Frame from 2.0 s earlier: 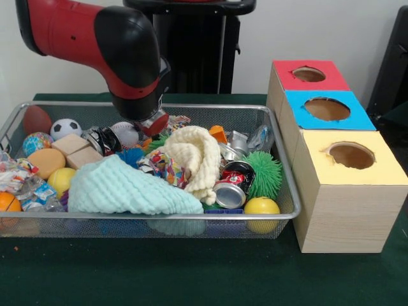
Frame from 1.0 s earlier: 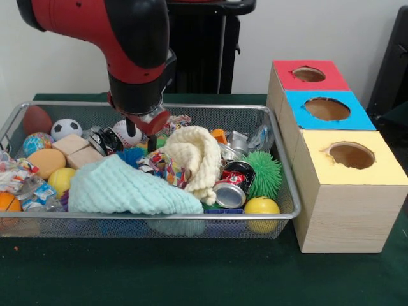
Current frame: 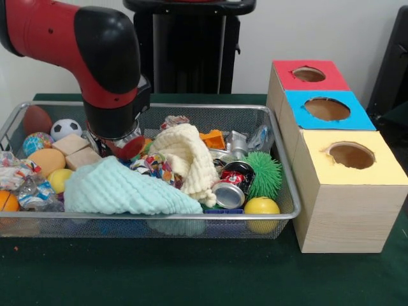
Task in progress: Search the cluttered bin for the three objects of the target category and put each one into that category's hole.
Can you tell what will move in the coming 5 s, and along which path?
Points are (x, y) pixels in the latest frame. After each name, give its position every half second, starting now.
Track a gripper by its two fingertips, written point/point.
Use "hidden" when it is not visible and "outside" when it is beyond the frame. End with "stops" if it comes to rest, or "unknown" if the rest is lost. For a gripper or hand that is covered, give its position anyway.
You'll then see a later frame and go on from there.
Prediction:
crushed black soda can: (101, 145) hidden hidden hidden hidden (104, 147) (105, 141) (106, 136) stops
gripper: (124, 176)/(110, 164) (120, 177)/(107, 164) (115, 176)/(102, 165) (117, 175)/(102, 165) (118, 174)/(102, 164) (119, 172)/(103, 164) (120, 167)/(103, 160) (111, 127)/(93, 120) (82, 109)/(64, 101) (62, 136)/(46, 128) (52, 154)/(37, 145)

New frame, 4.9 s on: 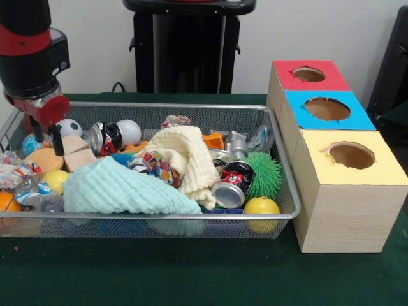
crumpled colorful paper: (14, 171) (14, 171) (14, 171) (13, 173) (12, 175) (15, 177) (17, 178) (18, 178) (22, 178) stops
crushed clear plastic bottle: (36, 194) (36, 194) (36, 194) (36, 195) (36, 196) (41, 198) (45, 200) stops
gripper: (54, 152)/(39, 142) (44, 159)/(28, 149) (32, 165)/(17, 155) (21, 176)/(5, 166) (21, 178)/(5, 167) (29, 185)/(12, 174) (35, 191)/(17, 181) (36, 192)/(18, 180) (37, 193)/(20, 180) (38, 193)/(24, 178) (39, 193)/(26, 178)

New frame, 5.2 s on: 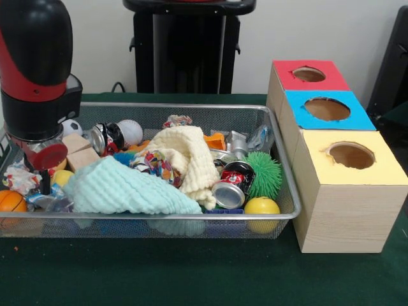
crumpled colorful paper: (24, 177) (27, 176) (28, 176) (26, 177) (22, 178) (26, 178) (37, 173) (60, 168) (77, 169) stops
gripper: (39, 192)/(27, 177) (42, 191)/(29, 176) (42, 191)/(29, 175) (39, 191)/(28, 179) (28, 185)/(27, 184) (31, 184)/(30, 184) (39, 179)/(39, 179) (70, 169)/(70, 169) (86, 177)/(86, 177) (92, 187)/(85, 181) (96, 191)/(82, 178)

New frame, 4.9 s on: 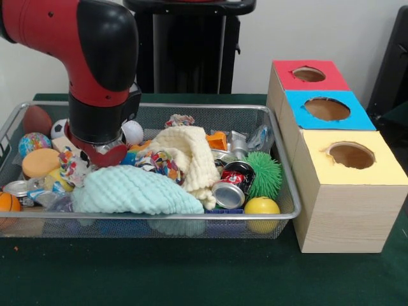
crumpled colorful paper: (76, 168) (75, 167) (69, 163) (71, 164) (45, 159) (34, 161) (23, 175) (13, 188) (15, 189) (20, 189) (29, 189)
crushed clear plastic bottle: (49, 194) (49, 194) (49, 194) (49, 194) (49, 194) (49, 194) (49, 198) (50, 201) (51, 201) (53, 201) (59, 203)
gripper: (97, 191)/(82, 178) (94, 186)/(80, 172) (86, 161)/(72, 147) (69, 153)/(57, 139) (45, 161)/(35, 147) (36, 165)/(26, 151) (29, 178)/(18, 164) (14, 199)/(2, 184) (15, 201)/(3, 186) (22, 205)/(9, 190) (31, 208)/(18, 192)

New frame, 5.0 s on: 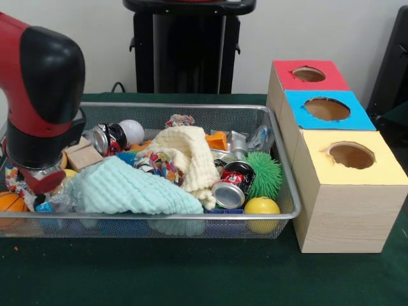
crumpled colorful paper: (29, 189) (40, 190) (42, 190) (42, 190) (38, 181) (26, 162) (14, 149) (27, 155) (48, 161) (54, 161) (52, 158)
crushed clear plastic bottle: (59, 203) (71, 201) (73, 201) (72, 201) (65, 202) (60, 203) stops
gripper: (31, 209)/(18, 192) (41, 211)/(33, 193) (42, 212)/(35, 193) (41, 212)/(35, 194) (41, 199)/(35, 181) (20, 169)/(17, 151) (4, 154)/(2, 137) (21, 162)/(17, 145) (47, 169)/(41, 152) (49, 166)/(48, 162) (47, 163)/(47, 163)

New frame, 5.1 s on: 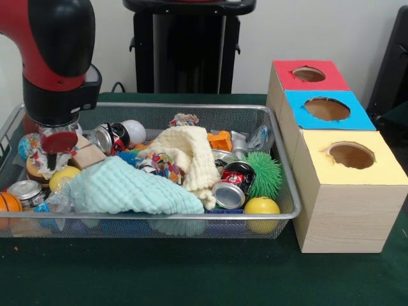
crumpled colorful paper: (52, 157) (40, 120) (17, 131) (13, 162) (13, 170) stops
gripper: (47, 164)/(47, 163) (40, 138)/(40, 137) (11, 107)/(9, 103) outside outside (23, 147)/(16, 131) (58, 165)/(49, 150) (89, 175)/(78, 159) (86, 160)/(74, 145) outside outside

